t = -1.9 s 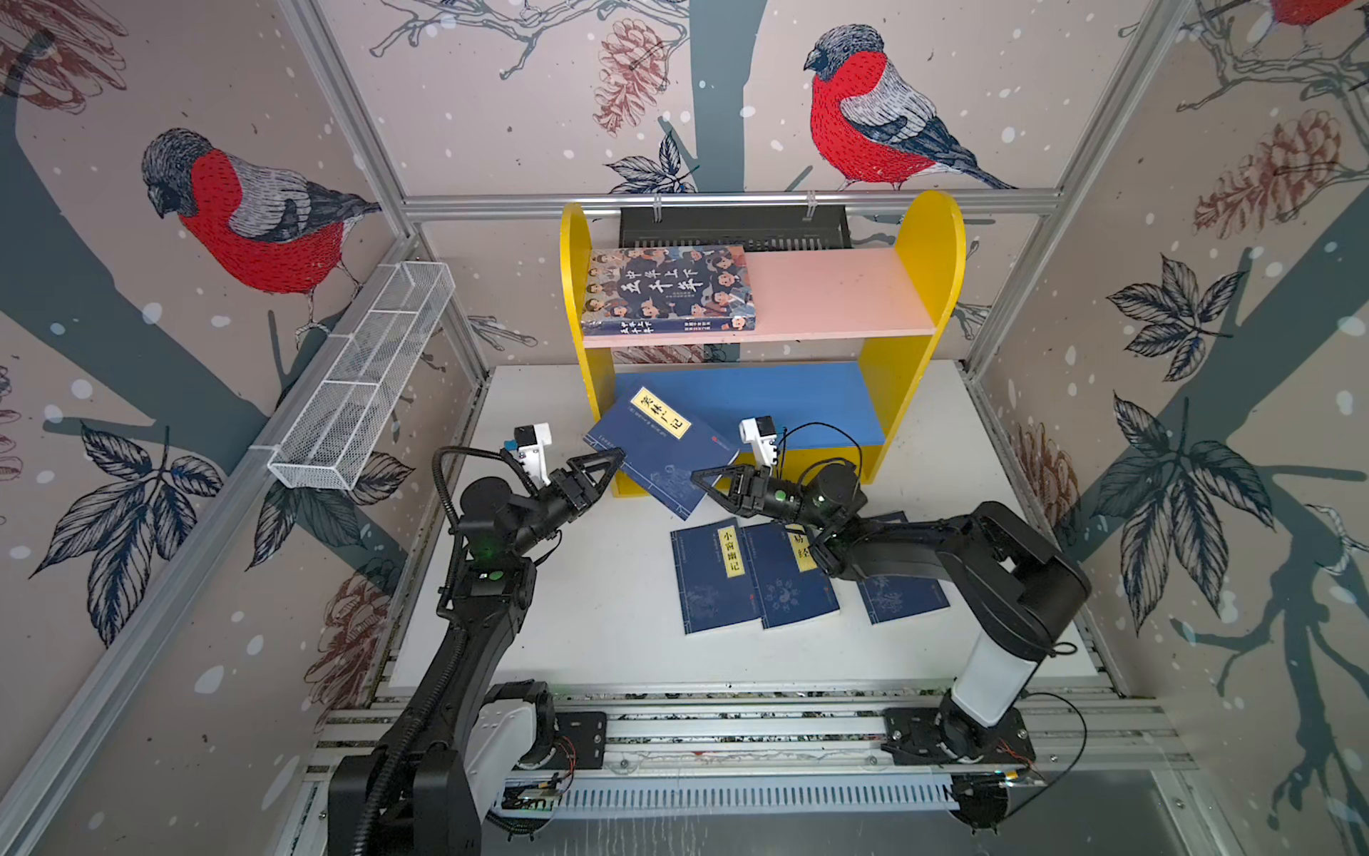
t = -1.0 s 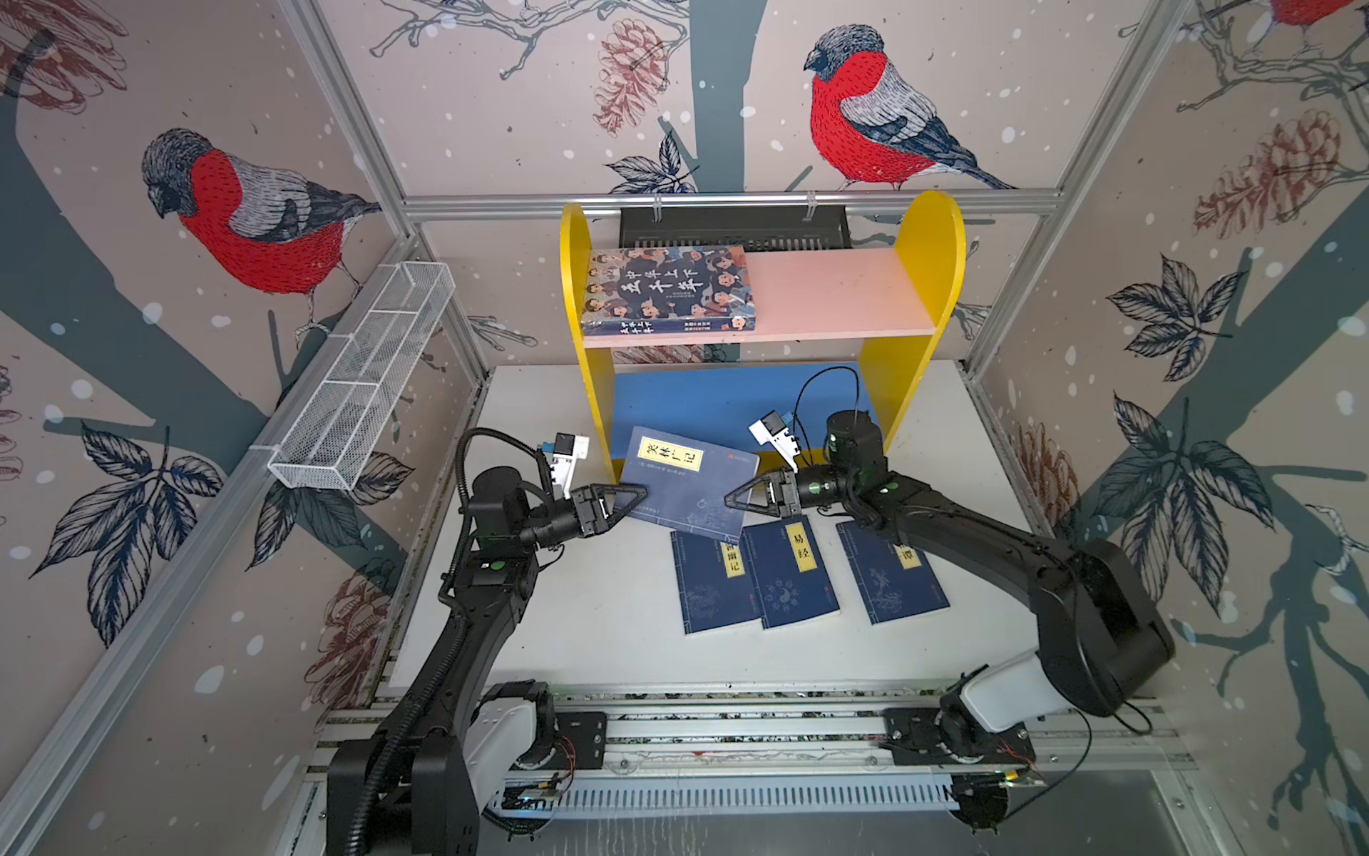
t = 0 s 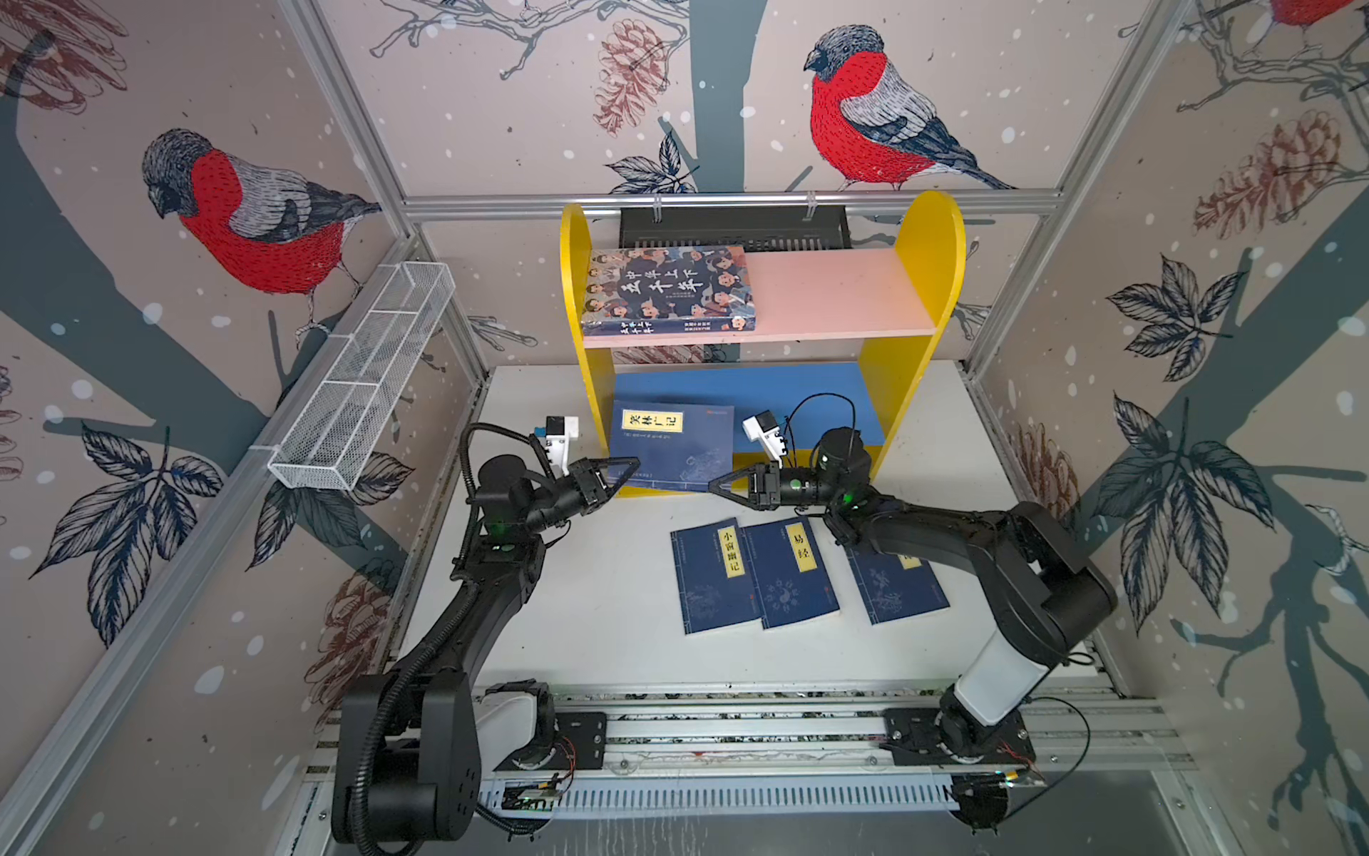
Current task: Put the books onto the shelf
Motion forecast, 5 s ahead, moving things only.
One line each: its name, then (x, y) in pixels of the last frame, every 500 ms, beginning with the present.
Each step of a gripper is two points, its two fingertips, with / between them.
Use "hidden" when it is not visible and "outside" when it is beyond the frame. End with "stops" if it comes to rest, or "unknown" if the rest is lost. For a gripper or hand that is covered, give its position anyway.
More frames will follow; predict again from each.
dark blue book with yellow label: (672, 445) (684, 415) (676, 411) (674, 415) (676, 415) (676, 417) (666, 420) stops
robot's left gripper: (637, 464)/(638, 463) (614, 467)/(627, 459) (583, 465)/(598, 455) (582, 470)/(599, 459) (582, 472)/(600, 461) (579, 472)/(597, 460) (577, 471)/(596, 460) (577, 472)/(596, 461) (575, 475)/(595, 464) (606, 530)/(624, 512) (626, 558)/(646, 540)
robot's right gripper: (711, 484)/(711, 484) (715, 448)/(716, 449) (707, 442)/(709, 443) (702, 437)/(713, 444) (724, 424)/(744, 431) (709, 406)/(728, 410) (696, 408)/(715, 411) (694, 413)/(714, 416) (719, 412)/(741, 418) (745, 501)/(770, 502) (732, 565)/(759, 563)

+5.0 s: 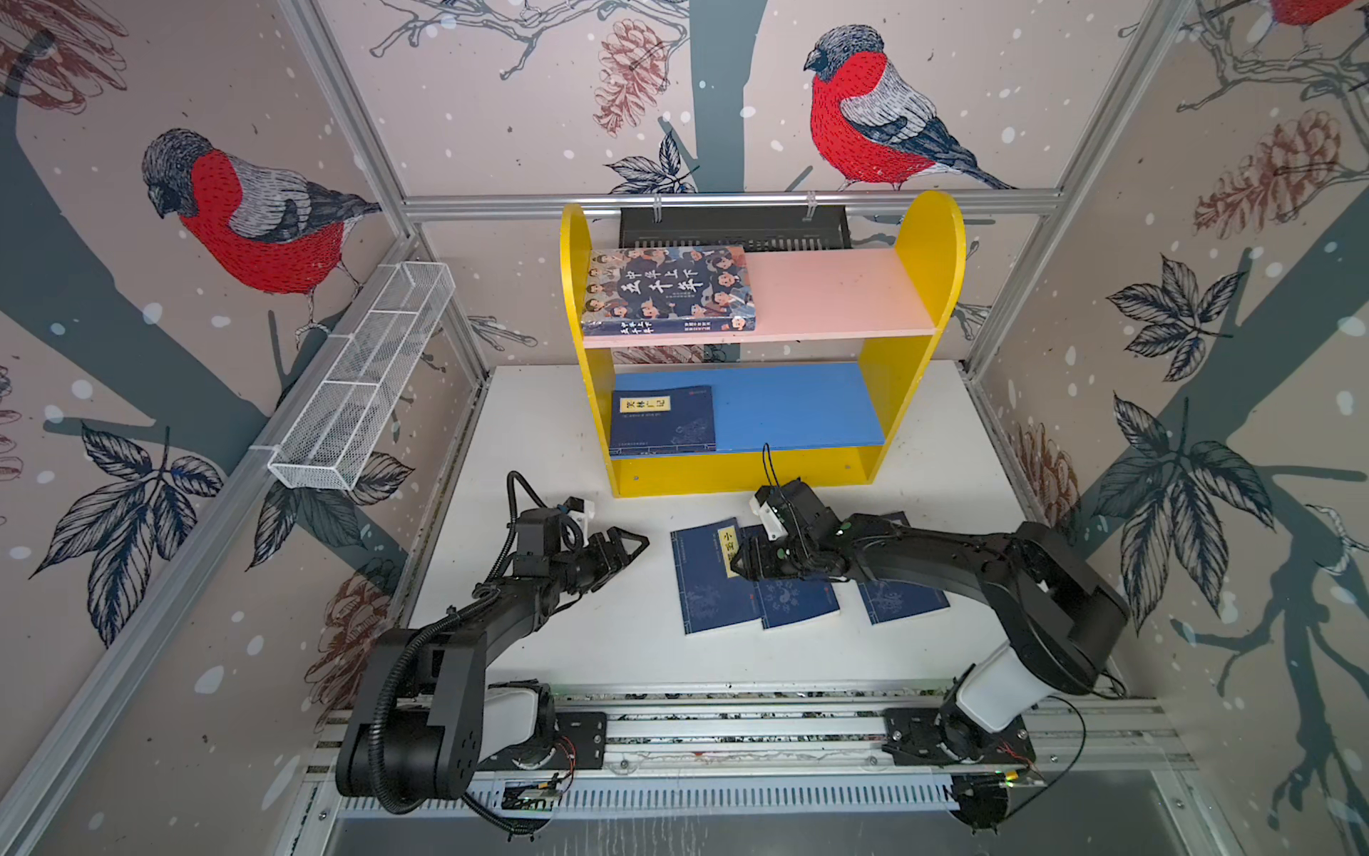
dark blue book with yellow label: (714, 576) (705, 578) (691, 581) (682, 582) (680, 583) (678, 584) (677, 580) (677, 575) (676, 571) (673, 548) (670, 501)
robot's left gripper: (627, 559)/(647, 542) (636, 569)/(654, 554) (638, 566)/(660, 551) (633, 563)/(656, 549) (640, 567)/(658, 556) (640, 569)/(658, 558) (630, 552)/(650, 540) (638, 556)/(656, 543) (657, 546)/(663, 541) (657, 513)/(659, 512) (655, 469)/(656, 468)
robot's right gripper: (732, 566)/(758, 564) (703, 569)/(728, 565) (696, 575)/(723, 570) (691, 584)/(717, 578) (687, 576)/(709, 574) (701, 582)/(707, 582) (713, 574)/(715, 575) (713, 564)/(714, 564) (702, 563)/(703, 563) (720, 539)/(731, 542) (739, 546)/(746, 546)

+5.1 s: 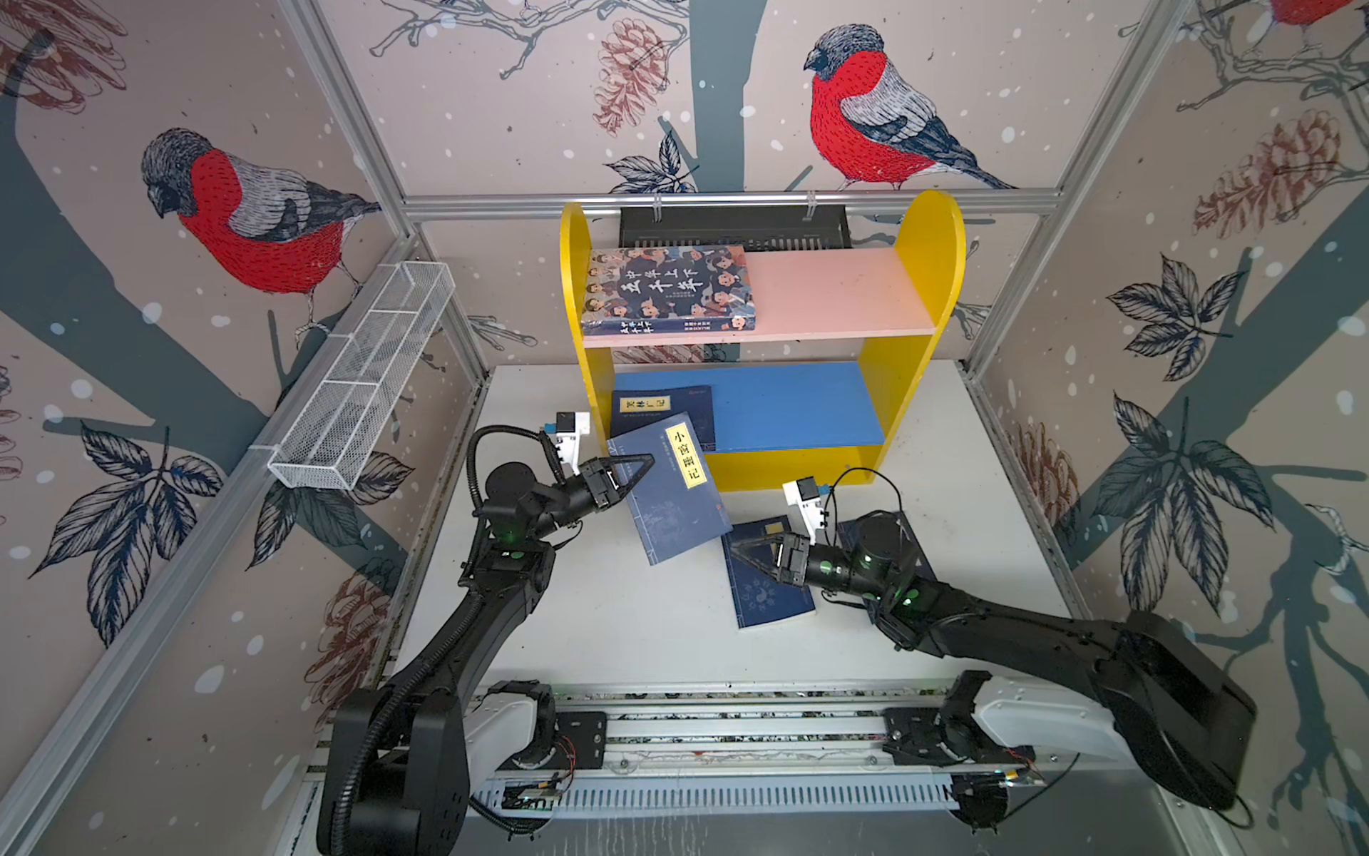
dark blue book with yellow label: (670, 488) (663, 482) (660, 485) (670, 496) (695, 517) (702, 535) (702, 513) (693, 492) (685, 473) (687, 446) (682, 422)
robot's left gripper: (651, 460)/(652, 459) (642, 457)/(642, 455) (640, 458)/(641, 457) (632, 473)/(639, 467) (649, 505)/(654, 503) (670, 526)/(671, 527) (670, 508)/(670, 508) (664, 487)/(664, 486) (651, 477)/(651, 477) (636, 477)/(641, 472) (611, 478)/(620, 471)
robot's right gripper: (731, 546)/(738, 548) (704, 525)/(704, 531) (696, 508)/(694, 512) (707, 506)/(707, 506) (735, 525)/(735, 524) (741, 535)/(741, 534) (755, 522)/(757, 519) (736, 512)/(737, 511) (728, 493)/(728, 493) (726, 468)/(726, 468) (721, 434)/(722, 435)

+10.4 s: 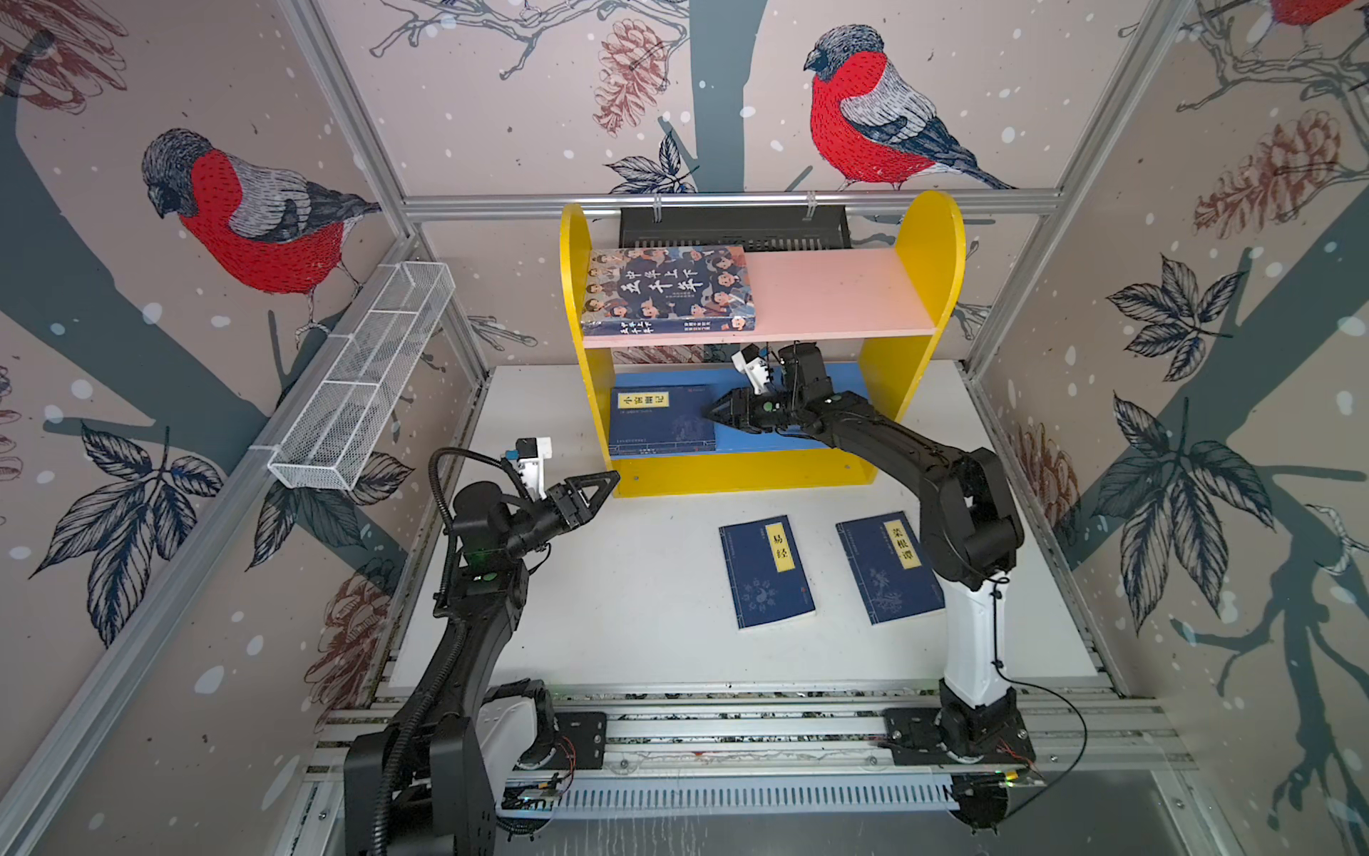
dark blue book with yellow label: (766, 571) (766, 571) (766, 571) (766, 571) (712, 571) stops
robot's left gripper: (606, 481)/(617, 475) (606, 483)/(617, 476) (609, 516)/(623, 504) (626, 540)/(643, 527) (631, 550)/(649, 536) (634, 554)/(653, 542) (631, 548)/(652, 538) (633, 560)/(655, 551) (656, 571)/(676, 564) (665, 571)/(684, 565) (644, 555)/(667, 552)
robot's right gripper: (703, 413)/(714, 416) (724, 422)/(740, 426) (773, 526)/(797, 528) (780, 558)/(807, 564) (723, 565)/(748, 568) (734, 565)/(758, 568) (742, 562)/(766, 566) (734, 563)/(755, 567) (719, 574)/(737, 576) (721, 575)/(729, 577) (729, 567)/(731, 568)

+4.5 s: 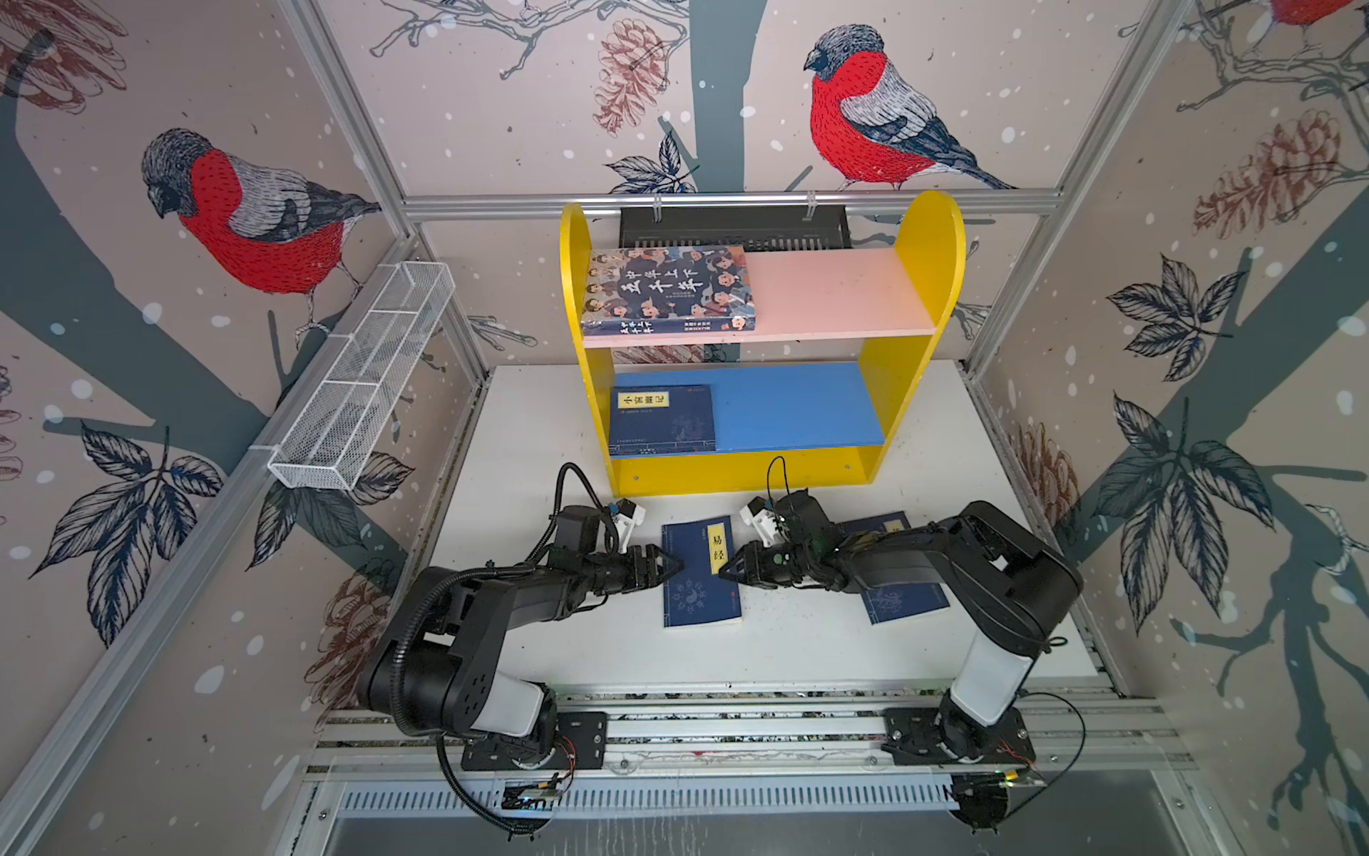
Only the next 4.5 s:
dark blue book with yellow label: (699, 571) (708, 567) (699, 555) (691, 546) (683, 532) (677, 495) (674, 477) (681, 490) (688, 503) (695, 516)
robot's left gripper: (665, 571)/(684, 565) (644, 555)/(667, 552) (654, 554)/(673, 550) (669, 542)/(670, 542) (664, 508)/(666, 507) (657, 471)/(658, 470) (650, 462)/(650, 460) (647, 464)/(647, 462) (646, 479)/(650, 474) (647, 494)/(658, 494)
robot's right gripper: (721, 575)/(729, 577) (729, 567)/(731, 568) (726, 549)/(727, 549) (711, 558)/(714, 557) (746, 534)/(756, 538) (741, 539)/(744, 537) (711, 526)/(712, 529) (702, 502)/(702, 505) (716, 494)/(715, 494) (738, 517)/(738, 517)

